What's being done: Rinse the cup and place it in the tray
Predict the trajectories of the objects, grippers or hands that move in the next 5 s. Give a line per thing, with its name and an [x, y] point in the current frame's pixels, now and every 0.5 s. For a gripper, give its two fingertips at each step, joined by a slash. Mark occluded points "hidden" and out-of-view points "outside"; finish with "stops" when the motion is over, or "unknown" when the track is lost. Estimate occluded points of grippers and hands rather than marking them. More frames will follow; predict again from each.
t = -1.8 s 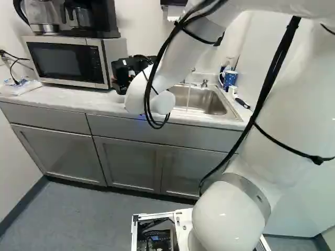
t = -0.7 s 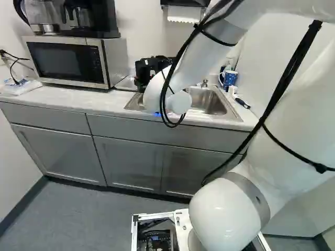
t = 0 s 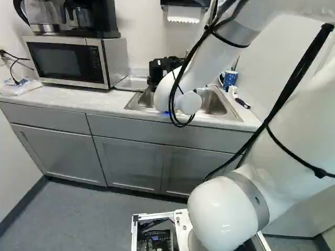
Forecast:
dark blue cup: [155, 81] [164, 81] [171, 83] [176, 86] hidden hidden hidden hidden hidden hidden hidden
black robot gripper: [149, 81]/[163, 81] [158, 81]/[171, 81] [165, 83]/[178, 84] [170, 88]/[183, 88] [176, 91]/[189, 92] [180, 91]/[193, 92] stops

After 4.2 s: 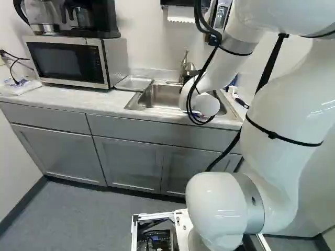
black robot gripper: [181, 91]/[194, 92] [181, 91]/[194, 92] [181, 91]/[194, 92] [181, 91]/[194, 92] [181, 91]/[194, 92] [181, 91]/[194, 92] [181, 91]/[194, 92] [181, 91]/[194, 92] [180, 91]/[193, 91] [176, 91]/[189, 91] [172, 90]/[185, 90]

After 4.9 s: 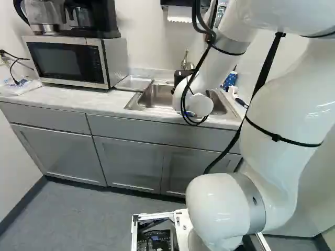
dark blue cup: hidden hidden hidden [161, 78] [155, 74] [150, 70] stops
black robot gripper: [173, 90]/[186, 91] [167, 87]/[180, 87] [161, 83]/[174, 84] [155, 79]/[168, 80] [149, 75]/[162, 76] [144, 71]/[156, 72] [142, 70]/[155, 71] [143, 68]/[155, 72] [144, 66]/[154, 73] [146, 64]/[153, 74] [147, 63]/[151, 75]

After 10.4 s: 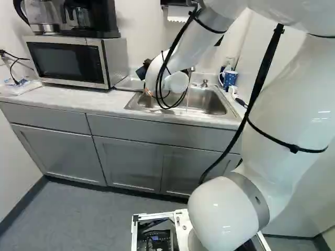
dark blue cup: [148, 69] [148, 70] [149, 70] [149, 70] [148, 69] [148, 69] [144, 69] [140, 69] [137, 72] [136, 74] [136, 75]
black robot gripper: [147, 63]/[152, 75] [146, 64]/[153, 74] [144, 66]/[155, 73] [143, 68]/[155, 72] [142, 70]/[155, 71] [142, 70]/[155, 70] [138, 70]/[151, 70] [134, 70]/[147, 70] [131, 73]/[144, 73] [129, 75]/[144, 76] [128, 77]/[145, 77]

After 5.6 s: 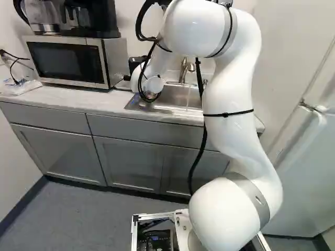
black robot gripper: [126, 78]/[147, 78] [126, 75]/[147, 75] [125, 70]/[147, 71] [125, 67]/[147, 68] [127, 64]/[149, 64] [129, 60]/[151, 60] [133, 56]/[155, 57] [140, 51]/[163, 52] [148, 46]/[171, 47] [155, 43]/[178, 44] [162, 43]/[184, 44]

